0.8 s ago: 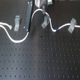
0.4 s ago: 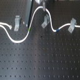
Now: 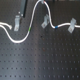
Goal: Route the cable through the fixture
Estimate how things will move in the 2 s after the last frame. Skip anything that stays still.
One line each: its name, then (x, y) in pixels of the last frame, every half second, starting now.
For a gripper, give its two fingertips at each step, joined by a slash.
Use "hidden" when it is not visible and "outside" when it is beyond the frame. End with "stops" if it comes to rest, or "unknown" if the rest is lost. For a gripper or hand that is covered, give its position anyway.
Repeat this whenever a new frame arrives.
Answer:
white cable with colored bands: (31, 22) (31, 23) (31, 24) (30, 25) (30, 26)
robot gripper: (42, 4)/(43, 3) (43, 6)/(44, 5) (44, 13)/(44, 11) (43, 16)/(44, 14) (42, 16)/(43, 15)

